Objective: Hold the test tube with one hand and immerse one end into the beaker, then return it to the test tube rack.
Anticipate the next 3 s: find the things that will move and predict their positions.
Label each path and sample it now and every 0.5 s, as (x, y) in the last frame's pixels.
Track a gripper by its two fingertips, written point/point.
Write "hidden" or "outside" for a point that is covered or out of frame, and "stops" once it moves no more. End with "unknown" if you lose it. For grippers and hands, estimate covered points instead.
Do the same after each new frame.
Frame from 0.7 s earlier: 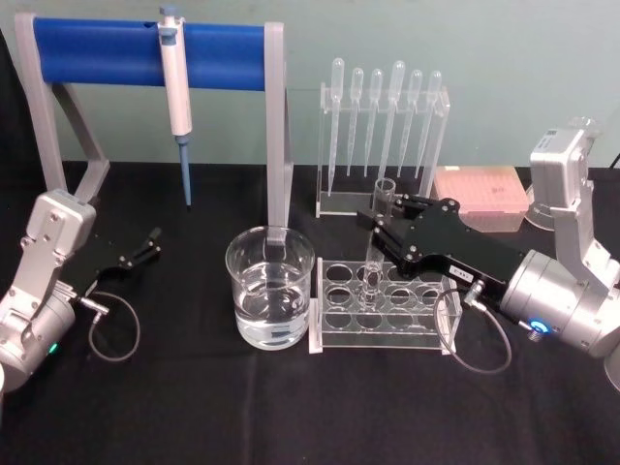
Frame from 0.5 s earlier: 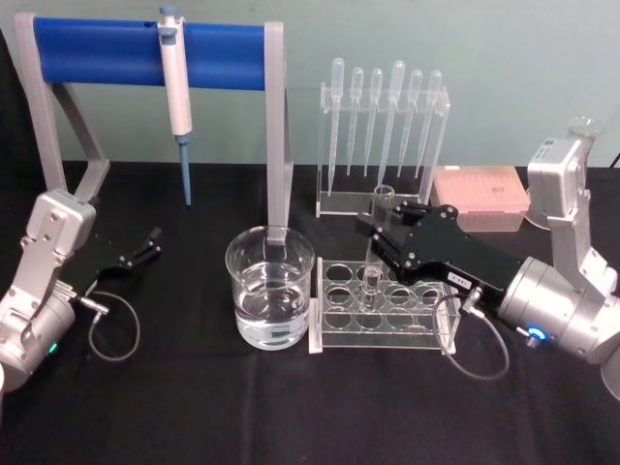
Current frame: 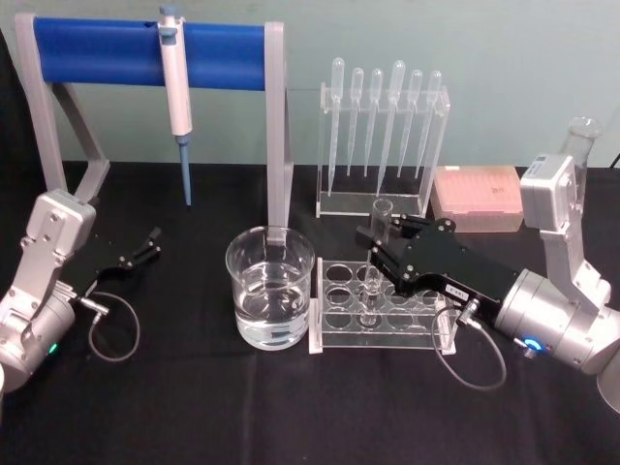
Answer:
glass test tube: (375, 263) (368, 274) stops
robot's right gripper: (360, 238)/(371, 227) (351, 254)/(373, 230) (361, 233)/(404, 187) (453, 244)/(511, 208) (483, 253)/(547, 227) (471, 237)/(532, 211) (471, 238)/(532, 212)

